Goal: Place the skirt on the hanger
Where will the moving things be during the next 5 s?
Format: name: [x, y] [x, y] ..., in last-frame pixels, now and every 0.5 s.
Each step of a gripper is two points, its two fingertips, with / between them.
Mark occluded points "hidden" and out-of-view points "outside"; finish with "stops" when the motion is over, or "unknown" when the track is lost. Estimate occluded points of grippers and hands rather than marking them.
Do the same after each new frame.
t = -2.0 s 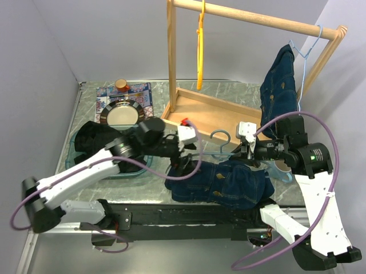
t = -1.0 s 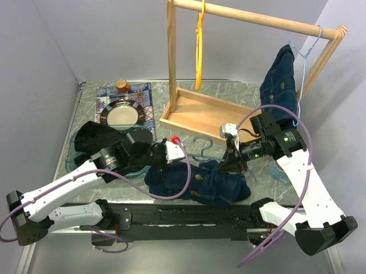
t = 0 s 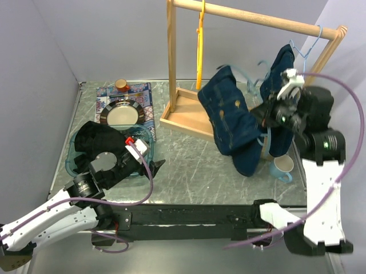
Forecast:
blue denim skirt: [233, 119] [247, 83] [257, 76] [260, 80] [261, 84] [261, 88] stops
grey-blue plastic hanger: [253, 96] [270, 63] [277, 60] [277, 65] [276, 66] stops
black skirt: [106, 148] [106, 148] [106, 148] [106, 148] [106, 148] [106, 148] [108, 150] [109, 144] [124, 104] [176, 136] [201, 178]
robot's left gripper: [149, 142]/[165, 159] [149, 142]/[165, 158] [150, 142]/[166, 158] [149, 142]/[166, 156] [135, 146]/[153, 148] [112, 155]/[132, 146] [107, 150]/[123, 139] [118, 143]/[118, 143] [116, 85]/[116, 85] [173, 124]/[173, 124] [194, 170]/[197, 172]
robot's right gripper: [252, 108]/[254, 108] [267, 66]/[269, 66] [270, 62]/[272, 63] [269, 69]/[290, 70] [245, 126]/[266, 105] [217, 167]/[222, 148] [215, 176]/[218, 158] [216, 176]/[219, 158] [216, 176]/[220, 157] [218, 173]/[223, 154] [220, 174]/[224, 155]

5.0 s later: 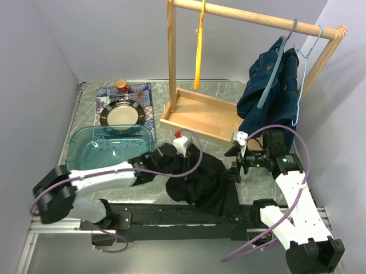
black skirt: [204, 182] [204, 180] [203, 181] [203, 182] [197, 173] [195, 171] [202, 180] [203, 180] [200, 165] [197, 140] [199, 154]
robot's left gripper: [194, 172]/[198, 174] [173, 158]/[189, 164] [153, 167]/[169, 167] [140, 166]/[154, 162] [138, 167]/[153, 163] [145, 165]/[162, 163] [162, 147]/[178, 145] [182, 154]/[185, 154] [168, 110]/[168, 110] [161, 131]/[161, 131] [177, 163]/[177, 163]
robot's right gripper: [220, 174]/[224, 155] [223, 175]/[227, 155] [196, 171]/[199, 151] [180, 173]/[181, 164] [174, 144]/[174, 144] [224, 186]/[224, 186] [230, 186]/[230, 186] [232, 183]/[232, 183] [231, 146]/[231, 146] [235, 154]/[236, 151] [223, 172]/[227, 155]

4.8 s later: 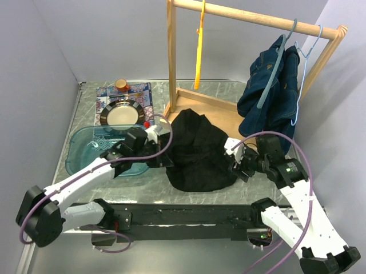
yellow plastic hanger: [200, 47] [200, 47] [200, 47] [200, 47] [200, 47] [200, 47] [201, 48] [205, 49] [208, 49] [210, 99] [204, 158]
robot's left gripper: [173, 163]/[173, 163] [170, 161]/[170, 161] [169, 160]/[169, 160] [163, 160]/[163, 160] [157, 164]/[169, 163] [146, 149]/[161, 152] [141, 148]/[158, 151] [140, 148]/[157, 151] [140, 147]/[156, 150] [139, 142]/[156, 150] [157, 139]/[166, 161]
robot's right gripper: [231, 172]/[237, 157] [207, 170]/[208, 151] [209, 169]/[205, 152] [226, 180]/[225, 169] [232, 190]/[230, 173] [197, 131]/[207, 109] [188, 52]/[211, 52] [199, 54]/[200, 54] [205, 48]/[207, 48] [216, 99]/[218, 98] [222, 166]/[223, 164]

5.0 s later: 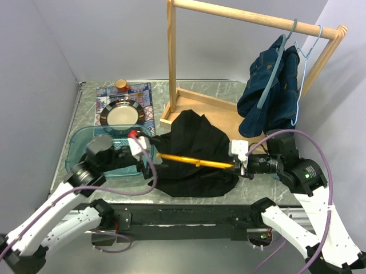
yellow plastic hanger: [203, 163] [199, 174] [200, 174] [198, 171] [201, 173] [211, 173] [218, 172] [222, 170] [222, 173] stops
robot's left gripper: [161, 142]/[168, 165] [178, 172]/[178, 172] [176, 170]/[176, 185] [176, 176]/[176, 177] [180, 176]/[180, 177] [166, 158]/[175, 173] [152, 175]/[167, 179] [149, 180]/[164, 183] [156, 176]/[161, 177] [165, 169]/[165, 169] [168, 160]/[168, 160]
robot's right gripper: [222, 168]/[222, 166] [219, 174]/[219, 172] [217, 175]/[216, 173] [218, 178]/[216, 167] [210, 178]/[208, 168] [219, 171]/[219, 169] [227, 173]/[227, 171] [231, 172]/[231, 170] [230, 175]/[231, 173] [228, 176]/[228, 174] [227, 174]/[227, 172]

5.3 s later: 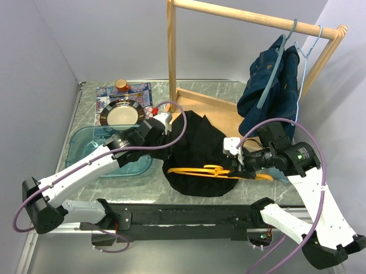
black skirt: [198, 155] [196, 154] [197, 154] [198, 153] [197, 152] [196, 153] [195, 156] [190, 164] [179, 174] [172, 176] [170, 176]
yellow plastic hanger: [219, 173] [217, 165] [216, 153] [211, 148] [205, 146] [204, 150] [204, 153] [197, 156] [182, 158] [173, 154] [170, 151]
robot's left gripper: [171, 152]/[171, 152] [187, 139]/[187, 139] [201, 134]/[202, 134] [173, 132]/[186, 140] [173, 124]/[179, 144] [183, 134]/[184, 143] [191, 147]/[191, 150] [187, 155]/[187, 156] [168, 163]/[169, 165] [163, 157]/[164, 157] [160, 156]/[161, 157]
robot's right gripper: [227, 174]/[227, 172] [223, 167]/[224, 165] [218, 152]/[219, 150] [214, 143]/[215, 142] [209, 147]/[209, 145] [208, 150]/[209, 149] [207, 151]/[208, 150] [207, 155]/[207, 144] [220, 171]/[224, 146] [201, 168]/[210, 156] [199, 154]/[208, 149]

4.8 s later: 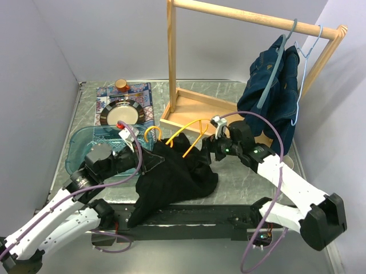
black skirt: [172, 176] [168, 175] [166, 171] [164, 169] [167, 164] [170, 160] [172, 157] [172, 159] [174, 160] [180, 161] [182, 159]
yellow plastic hanger: [172, 152] [166, 149] [165, 149] [164, 150] [167, 145] [170, 139] [172, 137] [172, 143] [176, 146] [183, 150] [183, 150]
robot's left gripper: [163, 156]/[164, 157] [155, 154]/[156, 155] [150, 155]/[151, 157] [147, 155]/[148, 157] [152, 147]/[154, 149] [155, 141]/[156, 143] [148, 132]/[149, 134] [151, 138]/[152, 140] [160, 140]/[161, 142] [168, 137]/[169, 139] [176, 144]/[177, 146]
robot's right gripper: [196, 158]/[208, 150] [205, 151]/[205, 151] [215, 130]/[215, 130] [220, 118]/[220, 118] [222, 111]/[222, 111] [226, 110]/[226, 110] [220, 122]/[220, 122] [219, 120]/[219, 120] [199, 124]/[199, 124] [199, 169]/[199, 169] [213, 166]/[213, 142]

